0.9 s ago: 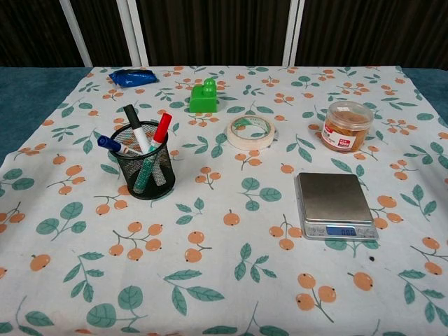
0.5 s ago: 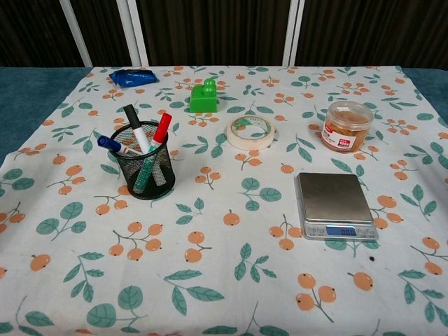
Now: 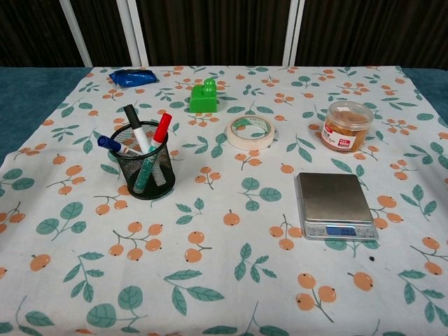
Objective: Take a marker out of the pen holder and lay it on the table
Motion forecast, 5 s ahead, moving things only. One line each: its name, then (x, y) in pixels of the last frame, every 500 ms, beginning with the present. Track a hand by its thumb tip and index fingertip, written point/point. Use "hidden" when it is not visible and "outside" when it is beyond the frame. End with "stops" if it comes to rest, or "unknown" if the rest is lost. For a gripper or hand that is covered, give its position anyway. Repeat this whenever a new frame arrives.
robot hand with orange thumb: outside outside outside (50, 102)/(81, 76) (93, 105)/(115, 86) (119, 116)/(136, 101) (131, 125)/(144, 112) (134, 127)/(143, 120) (130, 127)/(137, 121) (132, 128)/(139, 122) (132, 122)/(139, 116)

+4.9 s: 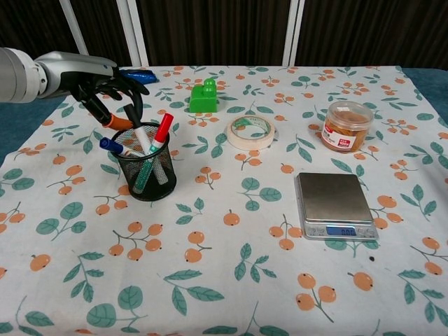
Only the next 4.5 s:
white marker with black cap: (147, 147) (141, 127) (102, 95) (71, 86) (67, 138) (82, 163) (107, 171) (114, 174) stops
robot hand with orange thumb: (132, 125)/(139, 119) (132, 106)/(140, 102) (83, 67)/(94, 62) (47, 54)/(59, 49) (50, 113)/(61, 107) (69, 140)/(80, 134) (81, 125)/(104, 103) outside outside outside

